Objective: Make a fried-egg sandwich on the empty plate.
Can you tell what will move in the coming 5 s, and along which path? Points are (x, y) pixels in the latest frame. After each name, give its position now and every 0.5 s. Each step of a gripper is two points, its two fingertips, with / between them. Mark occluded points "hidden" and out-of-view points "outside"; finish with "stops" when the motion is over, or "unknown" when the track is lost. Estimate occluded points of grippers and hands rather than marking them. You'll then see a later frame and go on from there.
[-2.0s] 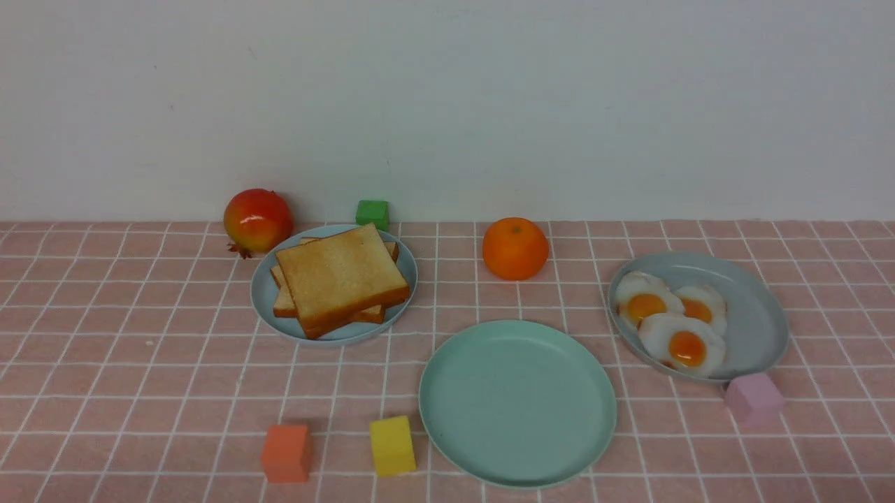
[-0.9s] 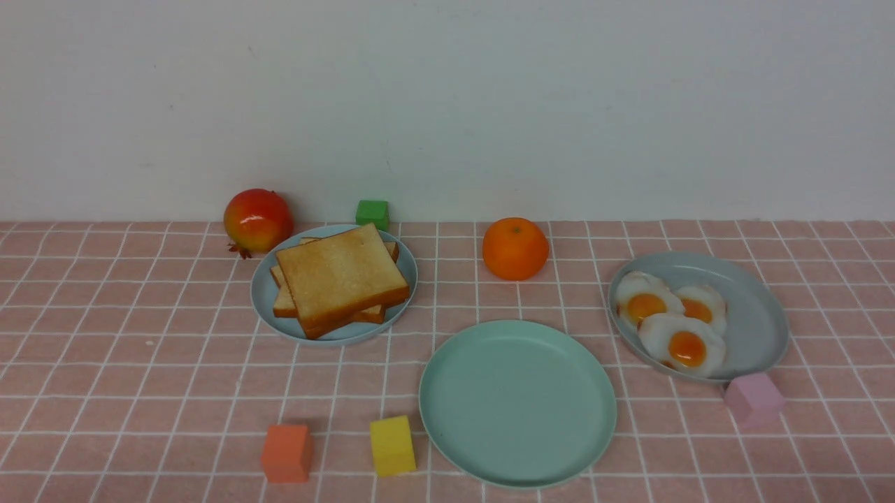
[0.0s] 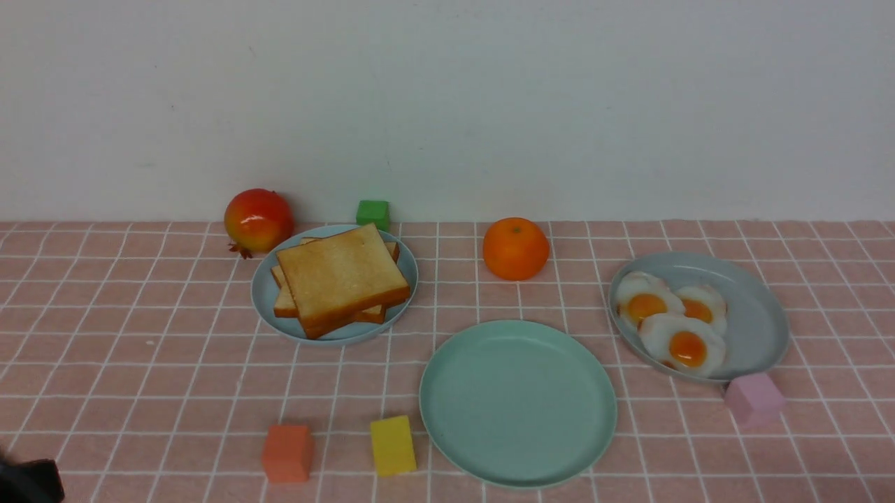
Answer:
toast slice: (341, 278) (341, 278) (341, 278) (341, 278) (341, 273) (339, 262) (360, 257) (502, 378) (533, 396) (528, 396) (523, 407)
robot's left gripper: (24, 480)/(27, 480) (252, 376)/(253, 377) (299, 314)/(300, 315) (301, 294)/(323, 327) (309, 291)/(327, 324) (309, 292)/(319, 306) (302, 251)/(312, 263) (473, 443)/(481, 462) (507, 427)/(516, 444) (500, 425)/(515, 452) (491, 393)/(528, 439)

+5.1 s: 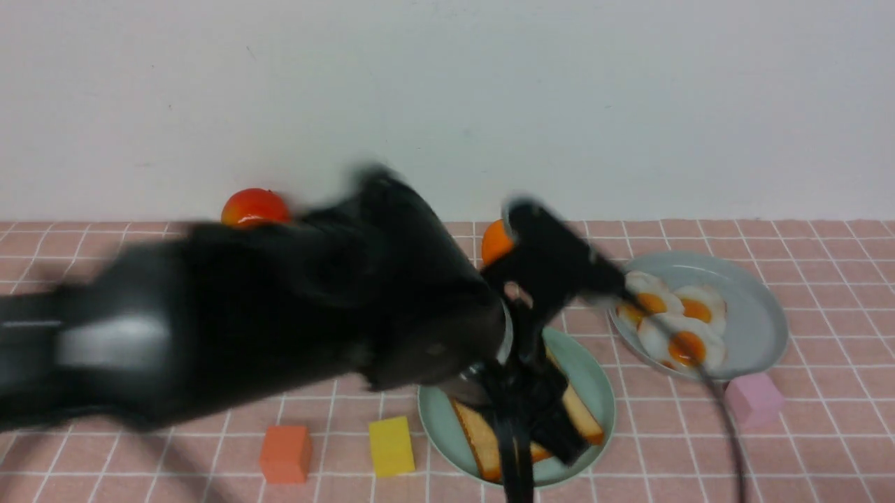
robot's left gripper: (509, 365)/(541, 398) (388, 424)/(389, 426) outside stops
robot's right gripper: outside outside outside outside (819, 361)/(826, 361) (725, 328)/(749, 330) (678, 316)/(715, 314) (677, 322)/(714, 317) (664, 314)/(702, 316) (656, 320)/(680, 302) (655, 330)/(679, 314)

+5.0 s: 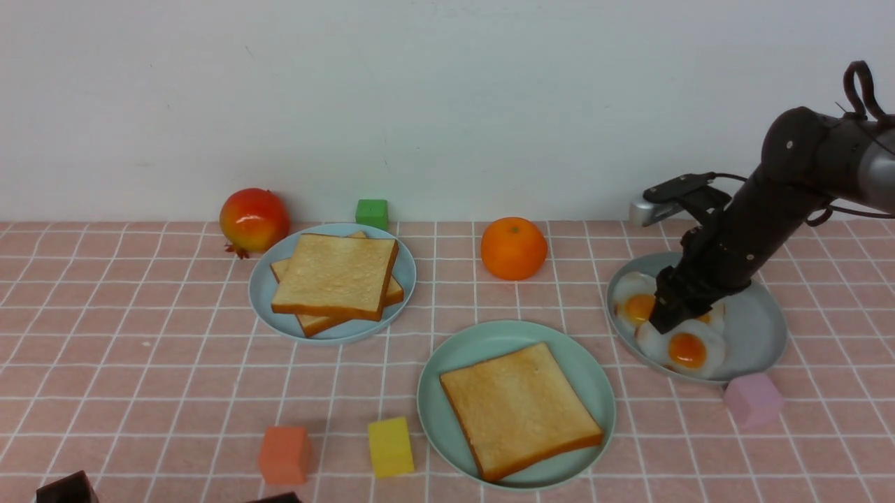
fried egg: (682, 345) (684, 348) (685, 349) (671, 350) (665, 349) (664, 347) (659, 348) (659, 349) (660, 349) (661, 351) (666, 356)
fried egg: (695, 312) (695, 312) (695, 312) (683, 314) (677, 316) (677, 316) (677, 316) (677, 316) (678, 319) stops
grey plate: (696, 316) (696, 316) (695, 316) (685, 319) (680, 321) stops
robot's right gripper: (655, 330)/(679, 314) (662, 330)/(692, 315) (666, 339)/(700, 323) (669, 335)/(686, 327) (681, 320)/(684, 318) (688, 321)/(691, 320) (678, 322)/(695, 319) (637, 338)/(675, 338) (628, 337)/(653, 305) (619, 352)/(643, 320) (632, 347)/(646, 326)

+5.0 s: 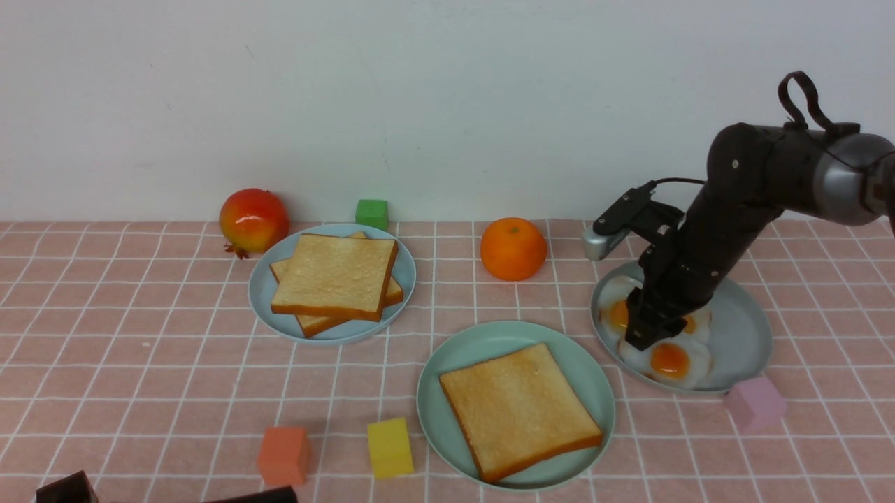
fried egg: (666, 356) (664, 345) (669, 330) (663, 328) (528, 419) (499, 402) (512, 402) stops
grey plate: (681, 326) (681, 336) (681, 344) stops
pink cube: (757, 404) (760, 414) (764, 422) stops
robot's right gripper: (632, 347)/(646, 326) (643, 340)/(644, 339) (665, 300)/(666, 298) (685, 270)/(687, 269) (511, 373)/(513, 372) (510, 365)/(512, 364) (526, 365)/(529, 364) (516, 373)/(534, 366) (604, 341)/(632, 326) (790, 427)/(790, 427) (835, 420)/(837, 420)

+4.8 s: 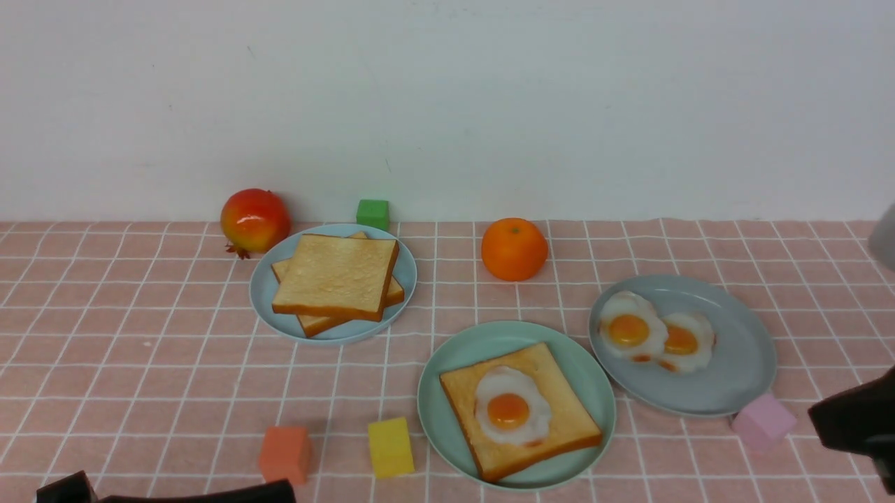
toast slice: (336, 277) (336, 277) (336, 277) (336, 277) (336, 277) (332, 277) (328, 277) (323, 274) (322, 265) (319, 272) (317, 277)
robot's left gripper: outside outside (372, 395)/(388, 402) (290, 332)/(291, 332) (359, 275)/(377, 280) (348, 282)/(392, 296) (362, 288)/(375, 292) (369, 284)/(371, 285) (365, 265)/(367, 265) (357, 287)/(376, 294) (349, 287)/(381, 307)
robot's right gripper: (820, 425)/(821, 425) (834, 412)/(835, 411) (832, 410)/(835, 409) (832, 407)/(835, 406) (831, 407)/(835, 405) (764, 323)/(768, 320) (749, 321)/(753, 318) (748, 343)/(753, 339) (746, 345)/(750, 341) (749, 361)/(753, 357) (750, 361)/(755, 356)

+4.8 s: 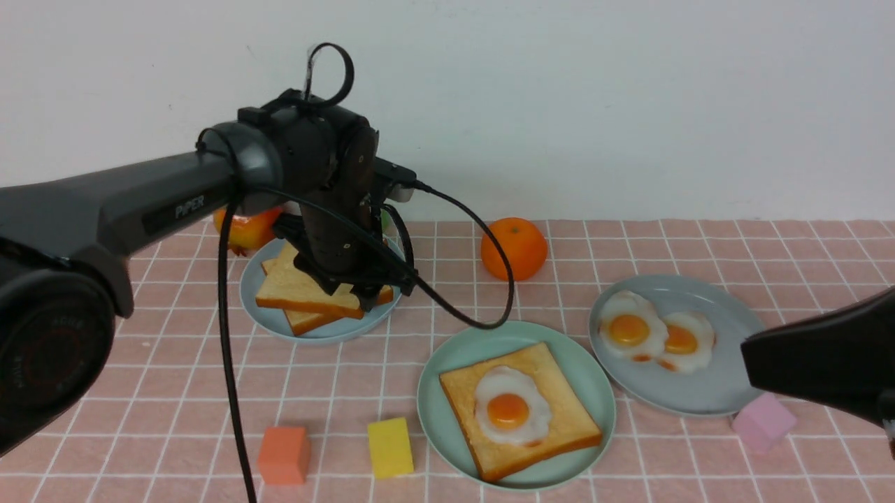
toast slice: (317, 277) (316, 277) (315, 277) (316, 275) (351, 289) (408, 315) (467, 345) (530, 383) (530, 374) (528, 374) (523, 398)
robot's left gripper: (339, 287)/(374, 303) (345, 292)/(377, 314) (341, 295)/(372, 312) (356, 306)/(357, 306) (347, 239)/(348, 240) (359, 222)/(360, 223) (527, 379)/(528, 381) (524, 432)/(524, 433) (517, 447)/(517, 448) (519, 420)/(519, 421) (508, 443)/(509, 445)
robot's right gripper: (749, 361)/(754, 356) (750, 361)/(755, 356) (750, 361)/(756, 356) (751, 364)/(757, 358) (765, 365)/(771, 359) (888, 350)/(888, 350) outside outside stops

